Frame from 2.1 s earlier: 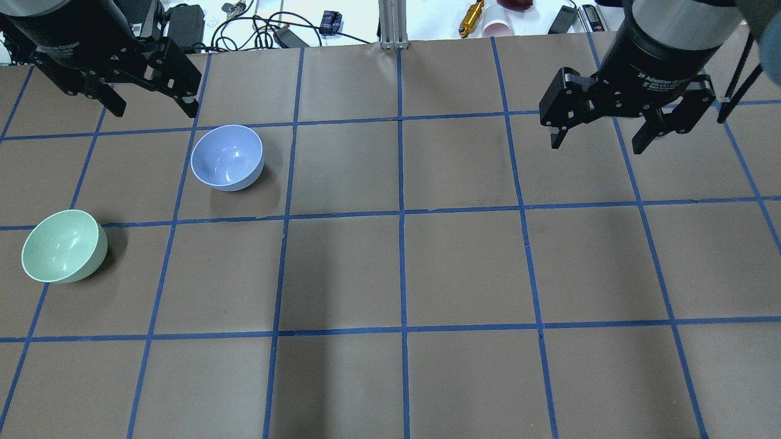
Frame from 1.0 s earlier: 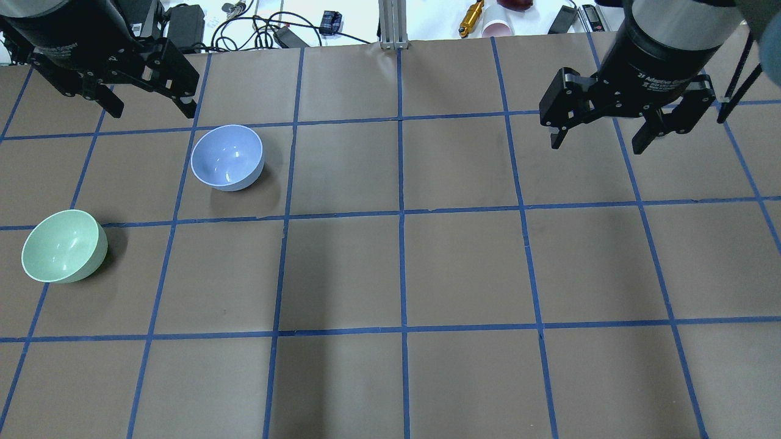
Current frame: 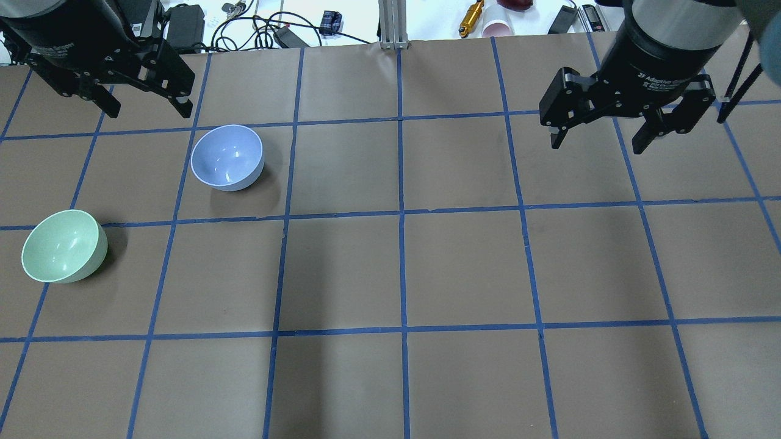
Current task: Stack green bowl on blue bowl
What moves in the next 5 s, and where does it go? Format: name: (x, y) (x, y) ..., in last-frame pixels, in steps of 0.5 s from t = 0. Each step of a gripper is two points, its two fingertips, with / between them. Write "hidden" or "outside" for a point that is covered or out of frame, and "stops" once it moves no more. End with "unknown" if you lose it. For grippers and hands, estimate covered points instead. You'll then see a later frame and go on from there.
left gripper: (115, 117)/(188, 117) (49, 123)/(114, 122) (0, 133)/(56, 137) (0, 169)/(29, 168) (0, 203)/(15, 199) (0, 233)/(30, 223) (6, 244)/(45, 241) (22, 252)/(60, 251) (25, 255)/(62, 254) (32, 257)/(58, 259) (35, 258)/(57, 260)

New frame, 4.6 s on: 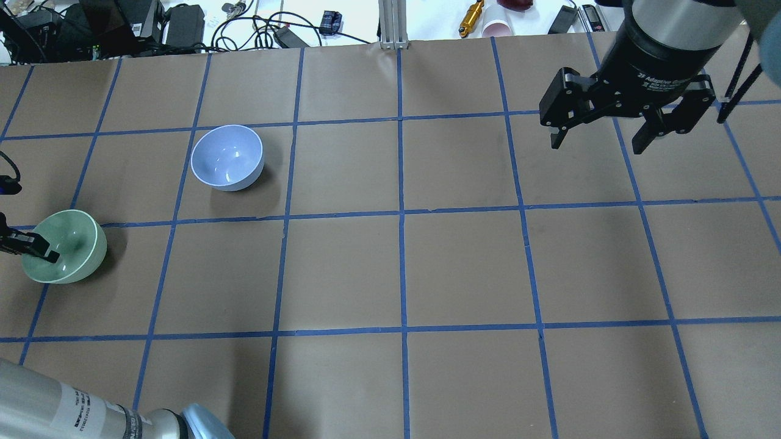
green bowl: (65, 246) (64, 250) (64, 252) (66, 249) (65, 235) (90, 199) (141, 155) (187, 128) (212, 119) (212, 128) (212, 136)
left gripper: (34, 257)/(57, 260) (36, 258)/(57, 260) (36, 258)/(57, 260) (35, 255)/(56, 256) (32, 244)/(54, 245) (57, 215)/(80, 214) (108, 177)/(130, 175) (153, 151)/(175, 149) (179, 140)/(199, 139) (177, 147)/(197, 147) (176, 153)/(196, 152)

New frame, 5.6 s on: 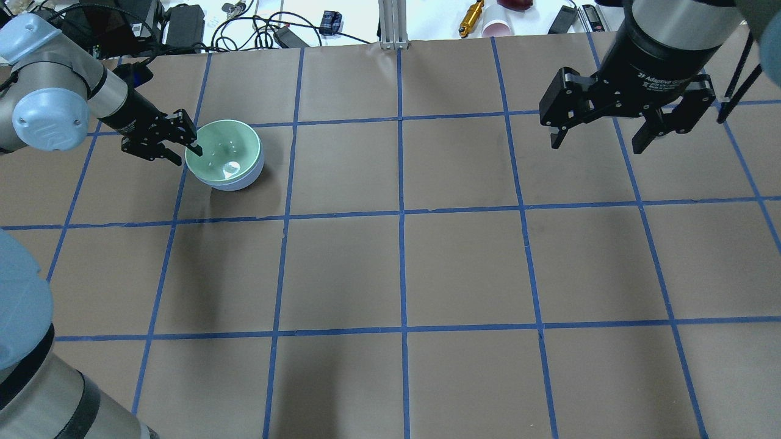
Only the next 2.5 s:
left gripper: (181, 163)/(201, 154) (162, 156)/(203, 138) (156, 143)/(209, 133) (162, 141)/(224, 134) stops

